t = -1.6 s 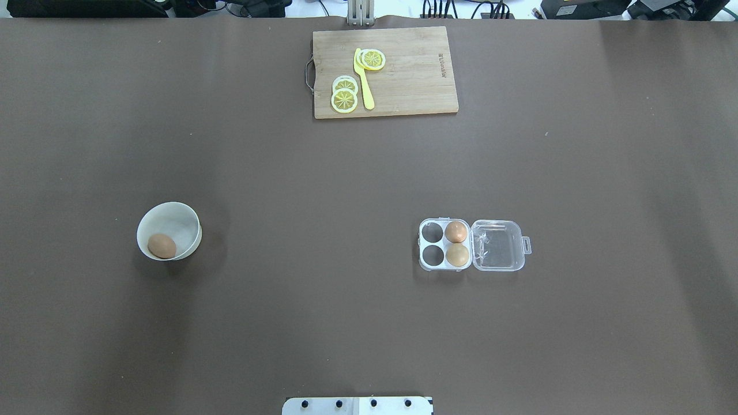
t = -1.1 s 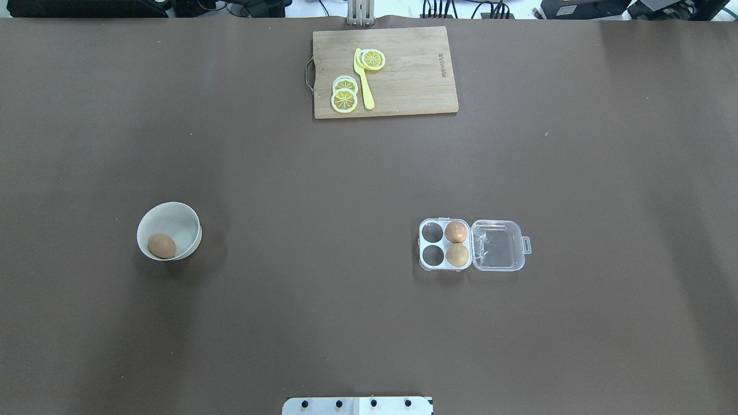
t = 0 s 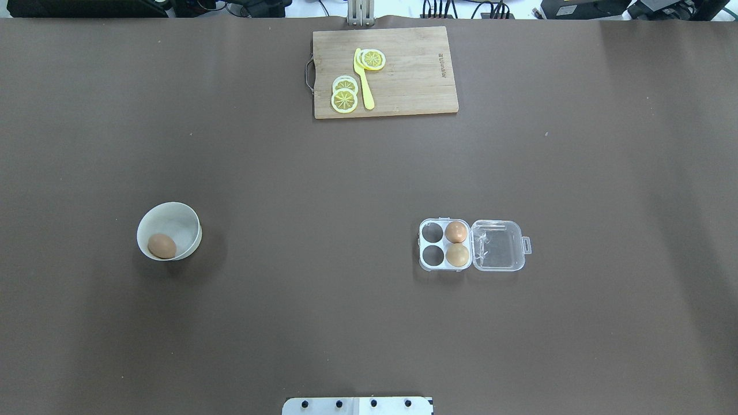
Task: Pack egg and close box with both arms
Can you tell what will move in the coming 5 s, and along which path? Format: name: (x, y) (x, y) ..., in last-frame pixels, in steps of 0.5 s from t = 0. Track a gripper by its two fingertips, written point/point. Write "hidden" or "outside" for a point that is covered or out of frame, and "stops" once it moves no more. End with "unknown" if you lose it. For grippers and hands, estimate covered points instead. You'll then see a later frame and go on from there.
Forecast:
robot's left gripper: outside outside outside/(33, 125) (78, 161)/(115, 159) (142, 210)/(183, 207) (154, 221)/(187, 219) (153, 233)/(184, 232) (151, 236)/(183, 236) stops
robot's right gripper: outside outside outside (701, 169)/outside (666, 179)/(718, 189) (660, 181)/(712, 191) stops

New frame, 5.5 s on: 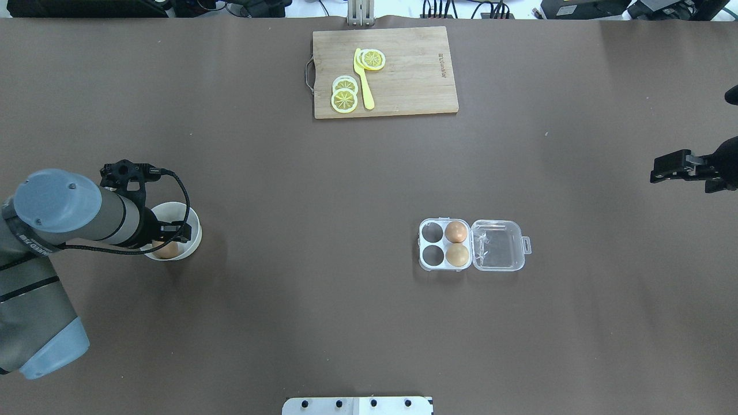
brown egg: (165, 247) (167, 246) (168, 245) (168, 244) (174, 238) (183, 232) (240, 221) (317, 222) (367, 221) (404, 221) (432, 230)
robot's left gripper: (158, 239)/(190, 239) (162, 242)/(193, 242) (164, 245)/(194, 246) (169, 244)/(190, 245) (172, 242)/(193, 242) (179, 231)/(201, 231) (236, 219)/(256, 220) (317, 223)/(335, 227) (362, 219)/(378, 230) (407, 215)/(422, 228) (434, 225)/(449, 240)
robot's right gripper: (659, 180)/(712, 188) (659, 180)/(711, 189) (658, 181)/(711, 189) (658, 181)/(711, 190) (658, 181)/(710, 189) (657, 181)/(709, 190) (654, 180)/(705, 188) (650, 179)/(701, 186) (648, 180)/(699, 186) (645, 182)/(696, 188) (635, 177)/(685, 184)

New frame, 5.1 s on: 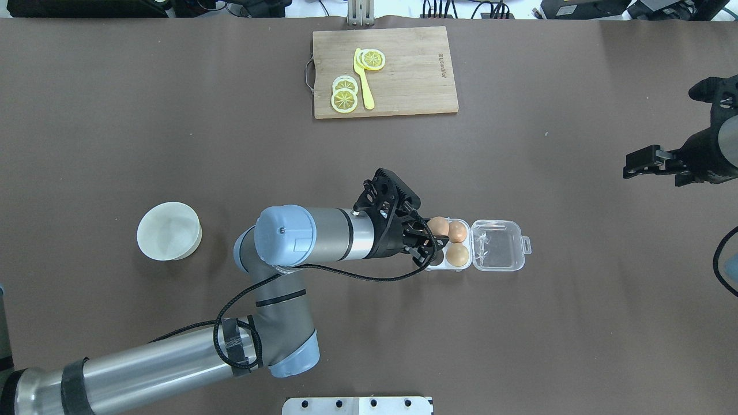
brown egg: (436, 231) (439, 229) (432, 233) (433, 243) (436, 251) stops
robot's left gripper: (436, 225)/(451, 240) (440, 220)/(454, 237) (432, 225)/(446, 241) (434, 238)/(447, 255) (437, 246)/(451, 263) (438, 246)/(452, 263) (434, 241)/(456, 268) (430, 237)/(460, 269) stops
robot's right gripper: (633, 176)/(682, 183) (626, 177)/(675, 184) (622, 182)/(670, 190) (617, 188)/(664, 198) (608, 196)/(655, 206) (600, 197)/(647, 207) stops

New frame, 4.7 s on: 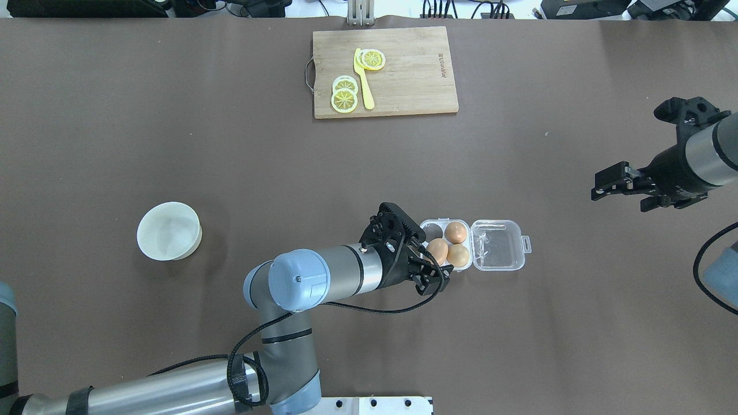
robot's left gripper: (427, 239)/(455, 268) (429, 238)/(456, 263) (421, 230)/(421, 230) (405, 235)/(405, 235) (415, 246)/(415, 246) stops
robot's right gripper: (598, 198)/(645, 208) (597, 199)/(644, 209) (595, 198)/(641, 207) (591, 198)/(633, 208) (585, 197)/(621, 211) (576, 205)/(610, 220) (567, 210)/(599, 225) (553, 220)/(578, 232) (541, 233)/(559, 242) (527, 244)/(539, 249) (526, 247)/(535, 251)

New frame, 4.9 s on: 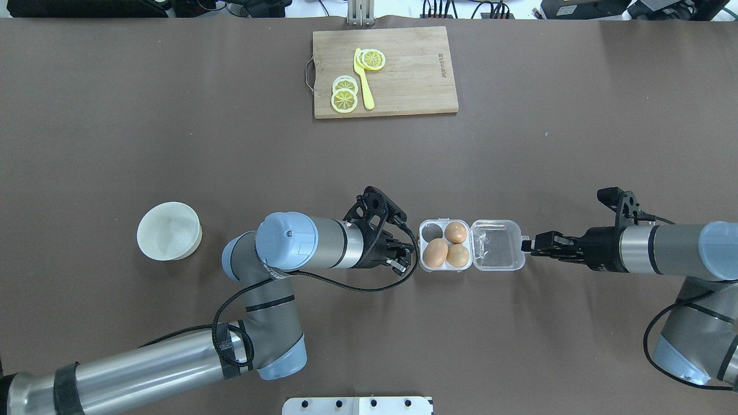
robot's right gripper: (526, 247)/(535, 251) (531, 251)/(532, 251) (532, 249)/(533, 249) (536, 241)/(536, 241) (537, 235)/(538, 235) (537, 232)/(537, 233) (536, 230)/(537, 230) (537, 227)/(538, 227) (535, 226)/(536, 226) (529, 222)/(529, 223) (520, 218)/(521, 218)

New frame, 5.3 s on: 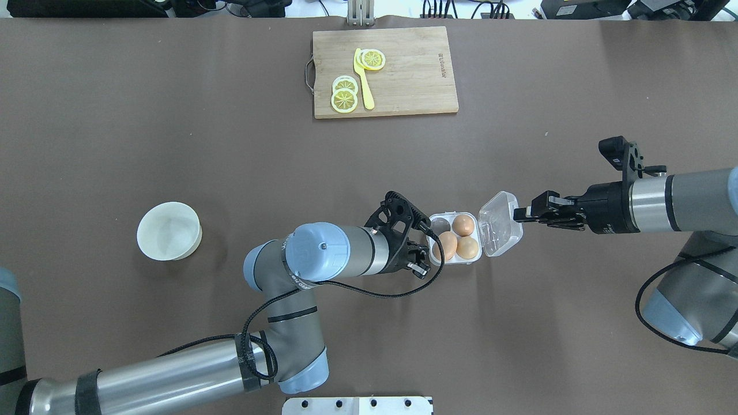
clear plastic egg box with hinged lid: (476, 231) (475, 228) (474, 228) (471, 226) (467, 224) (466, 225) (464, 225) (462, 226) stops
robot's right gripper: (518, 217)/(518, 217) (515, 216)/(516, 216) (514, 216)/(514, 216) (504, 211)/(504, 212) (494, 208)/(496, 209) (481, 203)/(492, 209) (472, 201)/(483, 207) (464, 207)/(475, 213) (447, 205)/(459, 211) stops

